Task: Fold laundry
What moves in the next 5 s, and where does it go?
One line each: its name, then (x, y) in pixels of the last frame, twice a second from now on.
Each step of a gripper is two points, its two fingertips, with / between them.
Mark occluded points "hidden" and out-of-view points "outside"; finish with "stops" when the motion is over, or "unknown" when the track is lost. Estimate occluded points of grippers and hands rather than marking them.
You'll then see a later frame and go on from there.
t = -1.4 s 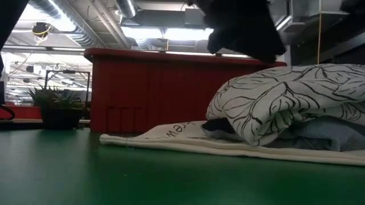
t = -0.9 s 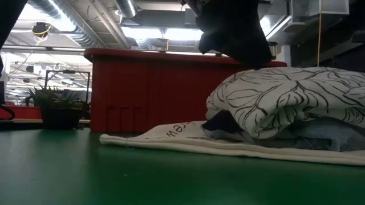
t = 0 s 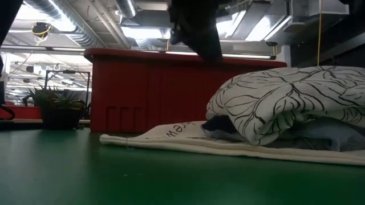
left gripper: (221, 59)/(215, 63) (215, 57)/(209, 60) (208, 55)/(203, 58) (205, 54)/(200, 57) outside (141, 13)/(140, 33) (177, 51)/(166, 74) (237, 67)/(217, 105) (256, 84)/(235, 123) (254, 89)/(233, 127) (257, 83)/(237, 114)

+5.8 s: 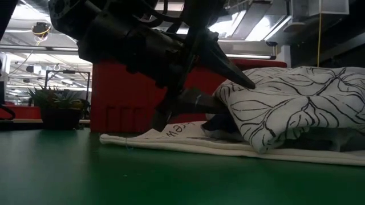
white leaf-patterned garment: (297, 104) (297, 104) (297, 104) (297, 104) (297, 103) (299, 100) (302, 85) (307, 70) (312, 56) (314, 51) (313, 62)
left gripper: (254, 87)/(238, 113) (254, 88)/(239, 112) (254, 88)/(239, 112) (255, 88)/(239, 112) (256, 85)/(241, 109) (259, 69)/(248, 88) (255, 46)/(251, 58) (265, 29)/(261, 40) (275, 12)/(271, 22) (279, 6)/(274, 16) (273, 17)/(269, 27)

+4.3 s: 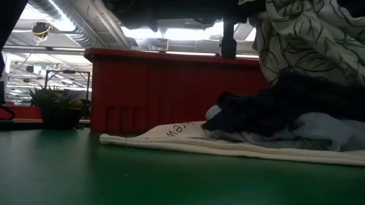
white leaf-patterned garment: (315, 47) (314, 58) (313, 68) (312, 79) (310, 88) (308, 89) (308, 88) (308, 85) stops
left gripper: (281, 2)/(277, 11) (275, 13)/(271, 22) (270, 23)/(266, 34) (264, 52)/(258, 62) (257, 77)/(250, 88) (254, 86)/(244, 105) (254, 85)/(244, 105) (255, 81)/(245, 103) (255, 76)/(245, 100) (253, 77)/(244, 101) (250, 80)/(243, 101)

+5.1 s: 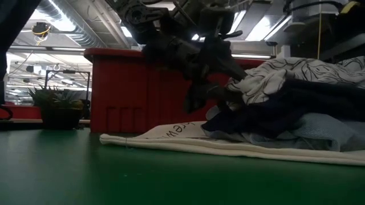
white leaf-patterned garment: (307, 83) (306, 84) (305, 85) (301, 86) (300, 86) (300, 85) (300, 86) (299, 86) (299, 88) stops
left gripper: (249, 80)/(242, 101) (246, 87)/(240, 105) (243, 90)/(239, 106) (232, 80)/(221, 94) (241, 65)/(229, 77) (249, 54)/(235, 64) (253, 61)/(238, 70) (257, 69)/(238, 79) (259, 75)/(238, 86) (258, 78)/(238, 88) (248, 85)/(235, 95)
right gripper: outside outside (328, 71)/(342, 74) (340, 83)/(354, 88) (316, 66)/(330, 68) (295, 51)/(312, 49) (292, 43)/(318, 33) (284, 50)/(310, 42) (271, 72)/(286, 78) (267, 82)/(276, 91) (280, 87)/(292, 94)

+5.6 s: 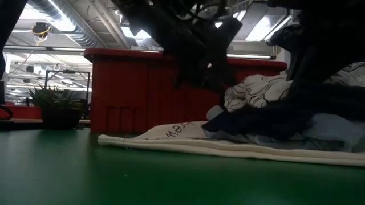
left gripper: (238, 88)/(228, 96) (244, 55)/(233, 66) (261, 32)/(248, 48) (279, 10)/(262, 31) (285, 39)/(267, 56) (285, 39)/(266, 56) (289, 41)/(272, 57) (289, 63)/(266, 76) (287, 99)/(252, 108) (289, 75)/(261, 86) (288, 58)/(265, 69)
right gripper: (287, 87)/(300, 95) (291, 86)/(303, 94) (298, 56)/(317, 58) (305, 25)/(331, 21) (309, 64)/(322, 66) (317, 71)/(331, 74) (321, 72)/(335, 76) (328, 81)/(342, 84) (336, 94)/(351, 97) (336, 90)/(351, 93) (336, 79)/(352, 81)

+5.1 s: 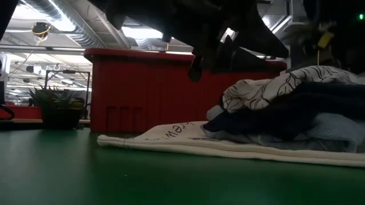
left gripper: (287, 55)/(266, 65) (273, 62)/(255, 72) (275, 59)/(260, 71) (275, 59)/(259, 71) (270, 65)/(255, 77) (263, 79)/(245, 87) (263, 82)/(243, 90) (271, 67)/(254, 77) (287, 48)/(269, 63) (290, 64)/(265, 76) (286, 95)/(252, 102)

